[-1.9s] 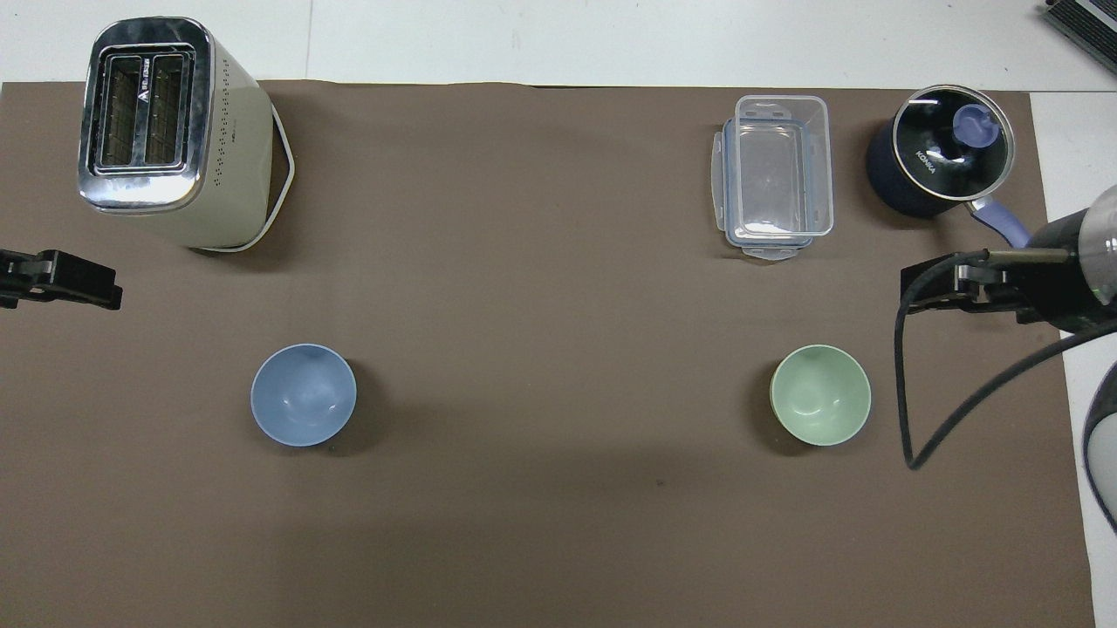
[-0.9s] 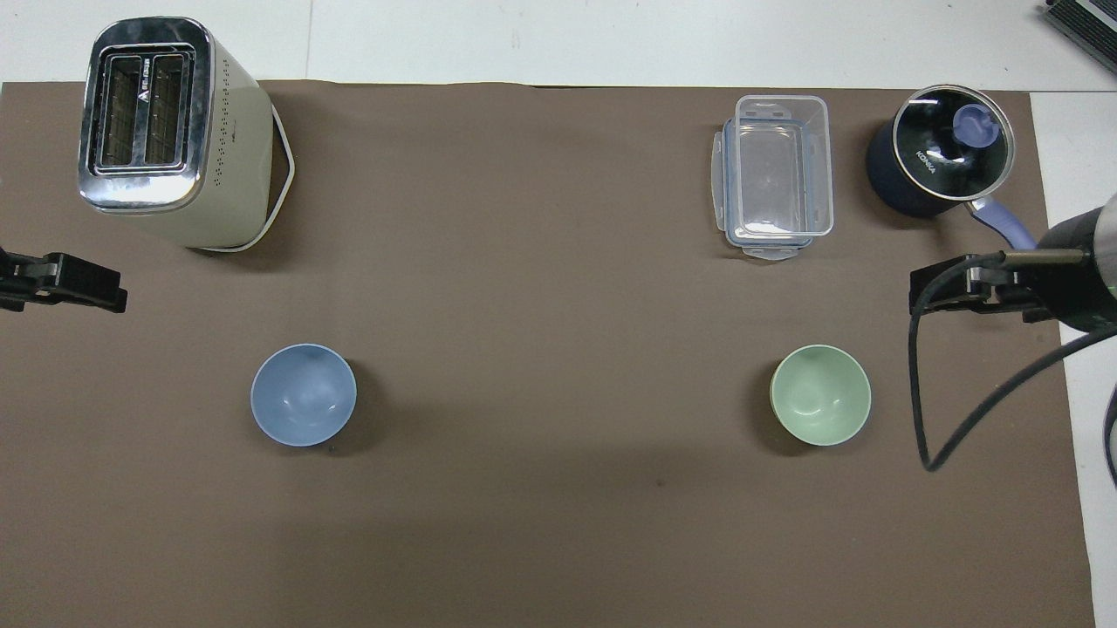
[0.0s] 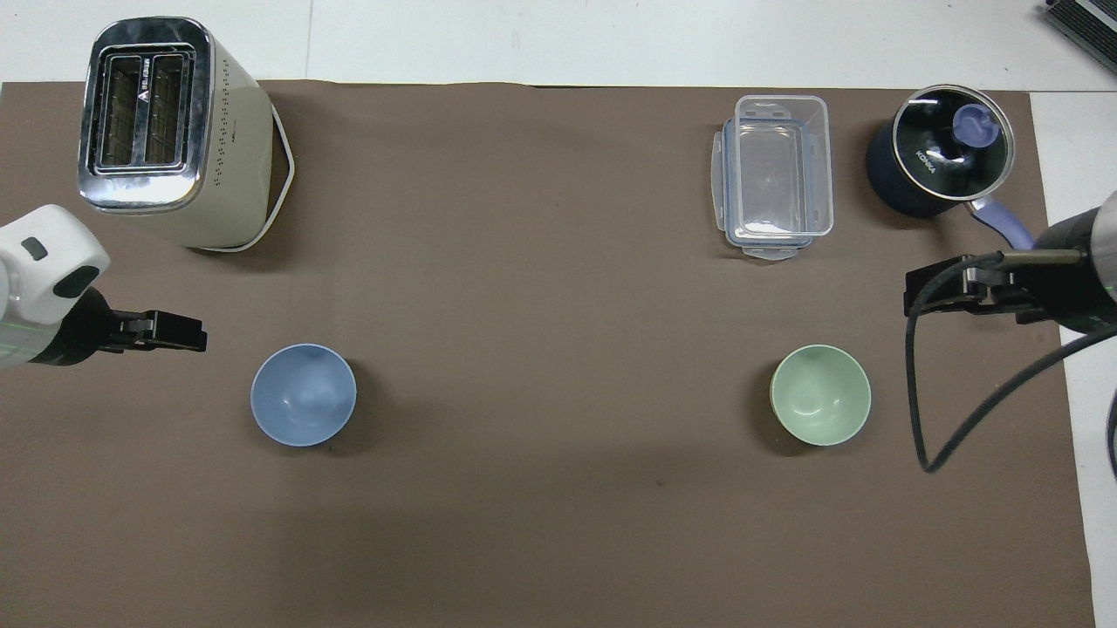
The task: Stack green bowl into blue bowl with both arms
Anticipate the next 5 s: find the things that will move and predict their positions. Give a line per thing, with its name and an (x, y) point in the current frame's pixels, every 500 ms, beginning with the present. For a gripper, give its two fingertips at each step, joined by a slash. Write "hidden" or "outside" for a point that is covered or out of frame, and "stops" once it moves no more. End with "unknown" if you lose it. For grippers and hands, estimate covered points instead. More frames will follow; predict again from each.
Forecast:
blue bowl: (304, 394) (304, 394) (309, 396) (324, 396) (326, 387) (351, 381) (448, 398) (517, 418) (518, 433) stops
robot's left gripper: (220, 349)/(147, 351) (269, 375)/(203, 376) (303, 394)/(257, 393) (281, 390)/(279, 390) (276, 372)/(273, 372) (352, 383)/(350, 383) (457, 404)/(454, 404) (476, 424)/(468, 424) (450, 374)/(390, 384) (326, 308)/(260, 323) (193, 294)/(109, 296)

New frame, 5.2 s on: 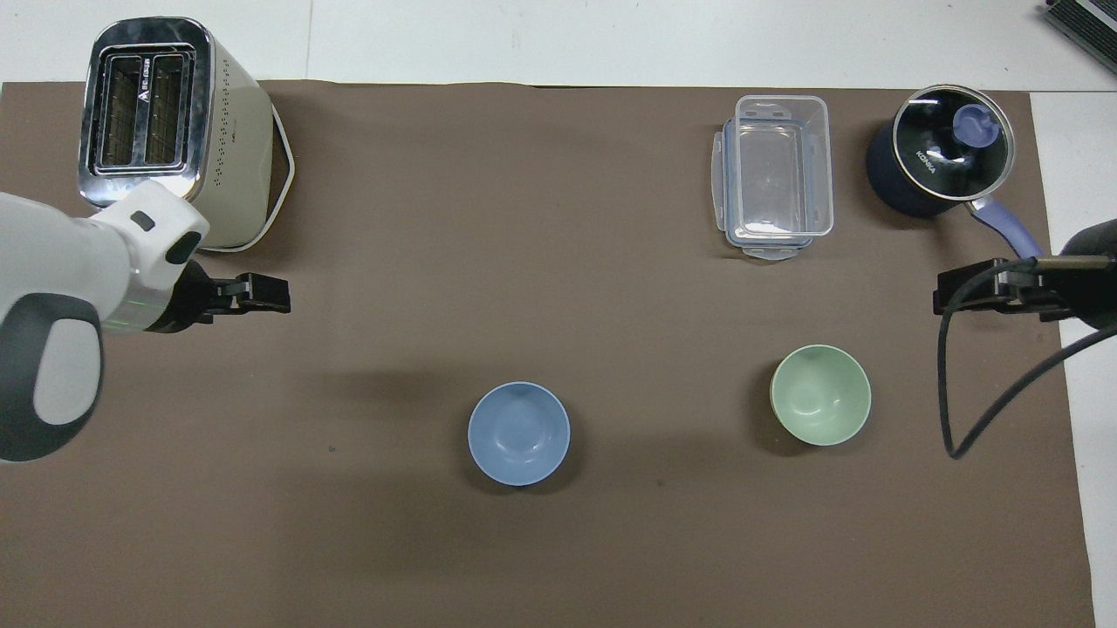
green bowl: (820, 394) (820, 394) (820, 394) (820, 394) (820, 394) (812, 392) (755, 409) (591, 446) (543, 449) (520, 439) (518, 436)
robot's right gripper: (994, 315)/(911, 316) (953, 354)/(884, 360) (920, 377)/(857, 383) (895, 388)/(837, 394) (861, 392)/(834, 393) (854, 390)/(851, 390) (772, 413)/(769, 414) (639, 444)/(635, 444) (587, 442)/(584, 442) (576, 435)/(573, 434) (575, 433)/(570, 432)

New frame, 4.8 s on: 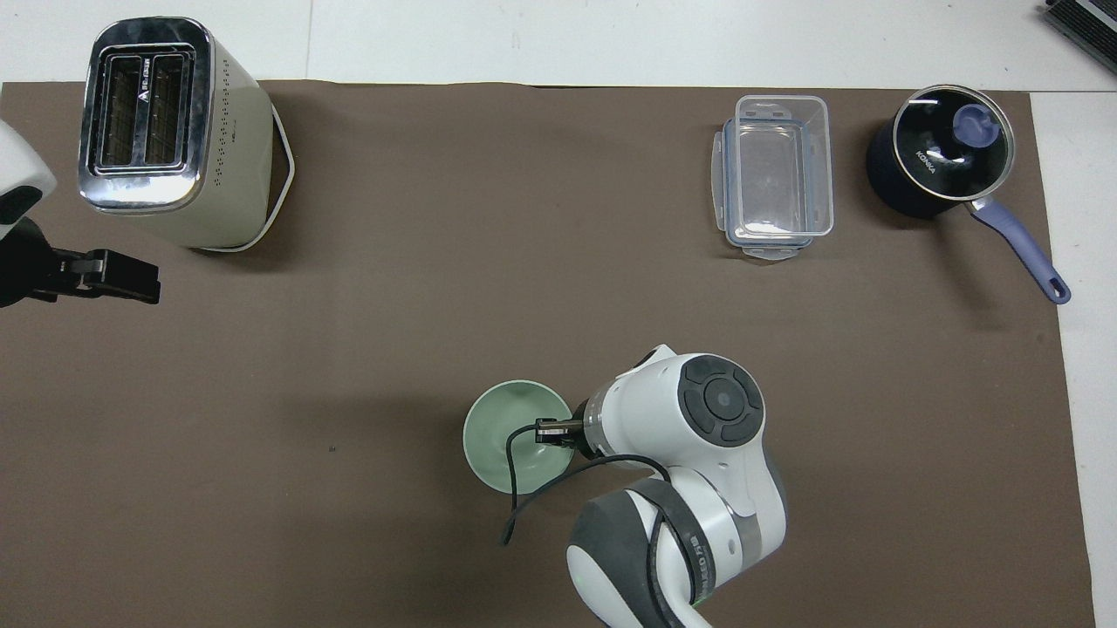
robot's right gripper: (576, 432)/(573, 432) (581, 435)/(558, 435) (585, 430)/(555, 429) (707, 393)/(649, 390) (855, 342)/(774, 340) (978, 313)/(875, 311) (1009, 298)/(905, 301) (1003, 318)/(904, 317) (1005, 321)/(905, 314) (1020, 315)/(918, 308) (1017, 313)/(915, 303)

